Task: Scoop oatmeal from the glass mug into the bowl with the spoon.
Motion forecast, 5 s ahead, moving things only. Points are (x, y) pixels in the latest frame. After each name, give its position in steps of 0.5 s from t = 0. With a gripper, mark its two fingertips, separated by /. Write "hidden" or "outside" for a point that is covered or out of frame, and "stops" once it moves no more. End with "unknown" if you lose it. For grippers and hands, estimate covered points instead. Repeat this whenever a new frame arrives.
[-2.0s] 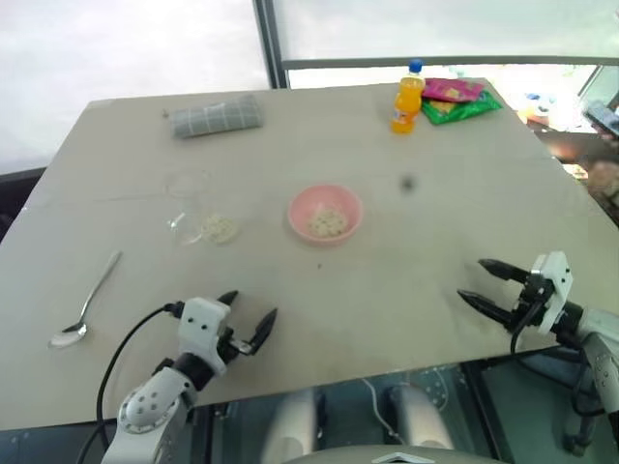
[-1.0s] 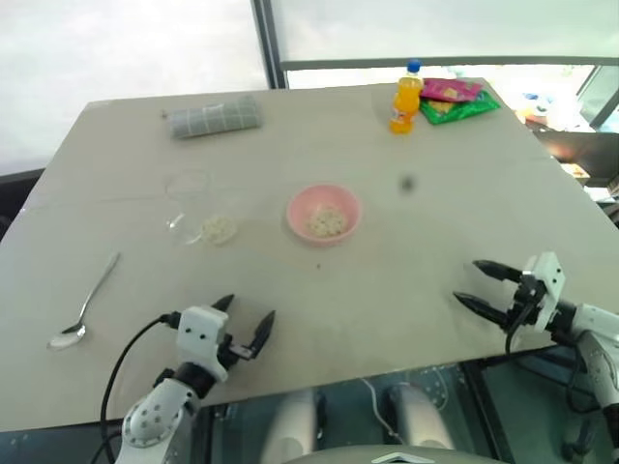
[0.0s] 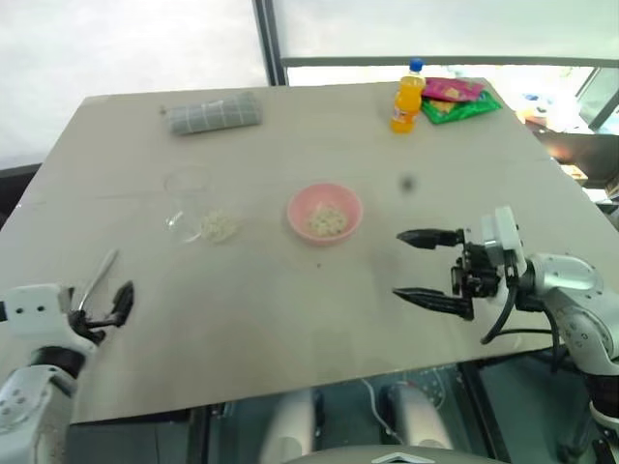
metal spoon: (82, 303) (79, 301) (62, 310) (24, 154) (259, 79) (313, 109) (329, 135) (342, 156) (323, 135) (324, 135) (348, 137)
clear glass mug: (200, 205) (196, 207) (184, 214) (198, 205) (192, 206) (192, 206) (192, 206) (192, 206) (192, 206) (191, 207) (183, 210)
pink bowl: (324, 214) (321, 214) (310, 216) (324, 212) (319, 212) (319, 212) (319, 212) (319, 212) (319, 212) (318, 212) (312, 214)
left gripper: (72, 287)/(131, 281) (66, 303)/(116, 296) (61, 315)/(68, 316) (23, 172)/(35, 171) (241, 96)/(250, 101) (297, 124)/(304, 129) (320, 142)/(325, 146) (338, 155)/(341, 160) (315, 131)/(321, 137) (309, 128)/(319, 141) (281, 132)/(311, 166)
right gripper: (396, 236)/(392, 291) (395, 233)/(388, 285) (404, 230)/(394, 280) (404, 217)/(395, 266) (394, 151)/(374, 182) (379, 125)/(363, 141) (374, 113)/(363, 120) (368, 103)/(363, 103) (356, 95)/(352, 96) (358, 97)/(354, 98) (381, 99)/(377, 101)

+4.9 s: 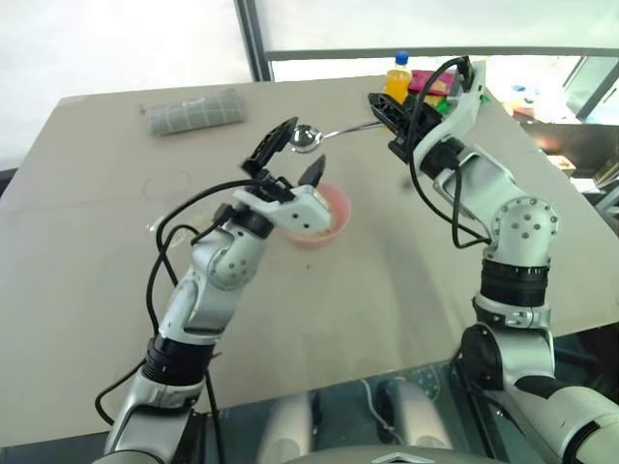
metal spoon: (339, 132) (387, 154) (398, 152) (409, 151) (406, 139) (388, 111) (324, 113) (318, 160) (309, 178) (313, 161) (315, 164)
clear glass mug: (183, 210) (183, 210) (183, 210) (183, 210) (197, 206) (231, 197) (275, 168) (298, 173) (301, 179) (292, 179) (292, 179)
pink bowl: (312, 214) (312, 214) (312, 214) (312, 214) (312, 214) (312, 214) (319, 216) (331, 225) stops
left gripper: (297, 117)/(324, 155) (217, 193)/(261, 214) (183, 208)/(223, 220) (150, 222)/(185, 227) (161, 217)/(170, 218) (190, 193)/(198, 194) (240, 156)/(247, 158) (263, 155)/(271, 158) (268, 156)/(276, 160) (259, 158)/(267, 160) (259, 161)/(266, 163)
right gripper: (372, 94)/(368, 96) (415, 118)/(411, 120) (427, 118)/(423, 120) (438, 118)/(434, 121) (439, 104)/(435, 107) (427, 69)/(422, 72) (353, 61)/(348, 64) (318, 129)/(314, 133) (304, 160)/(301, 165) (326, 119)/(323, 123) (335, 124)/(331, 128)

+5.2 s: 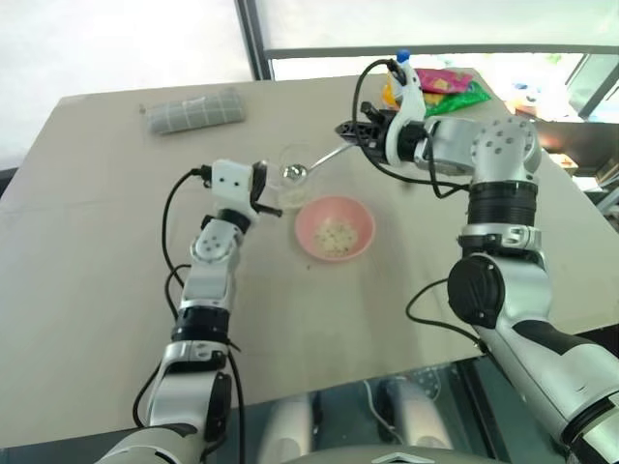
metal spoon: (316, 164) (314, 160) (315, 156) (317, 148) (319, 137) (332, 143) (352, 176) (357, 193) (348, 196) (333, 184) (296, 136)
clear glass mug: (292, 179) (286, 180) (285, 180) (285, 180) (284, 180) (270, 179) (265, 179) (265, 179) (267, 179) (268, 179) (271, 182)
left gripper: (258, 162)/(266, 164) (253, 169)/(260, 171) (251, 170)/(259, 172) (251, 170)/(259, 172) (250, 171)/(257, 172) (238, 171)/(245, 172) (231, 170)/(239, 171) (231, 170)/(239, 171) (232, 170)/(240, 171) (234, 172)/(241, 173) (238, 176)/(245, 177)
right gripper: (339, 126)/(335, 130) (343, 124)/(340, 129) (345, 122)/(344, 126) (347, 117)/(346, 122) (348, 111)/(348, 116) (367, 120)/(367, 125) (387, 152)/(387, 158) (382, 161)/(381, 165) (362, 161)/(360, 166) (340, 153)/(337, 159) (311, 96)/(308, 99)

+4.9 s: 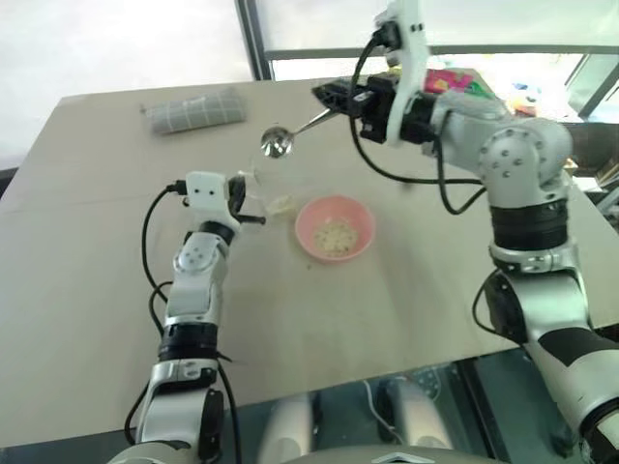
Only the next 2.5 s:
metal spoon: (298, 130) (289, 161) (280, 179) stops
left gripper: (237, 176)/(245, 177) (240, 177)/(247, 178) (230, 179)/(248, 180) (219, 201)/(254, 205) (221, 254)/(262, 267) (221, 280)/(264, 298)
right gripper: (314, 88)/(311, 92) (298, 120)/(294, 124) (309, 81)/(297, 85) (355, 110)/(339, 117) (419, 193)/(398, 212) (453, 237)/(429, 264)

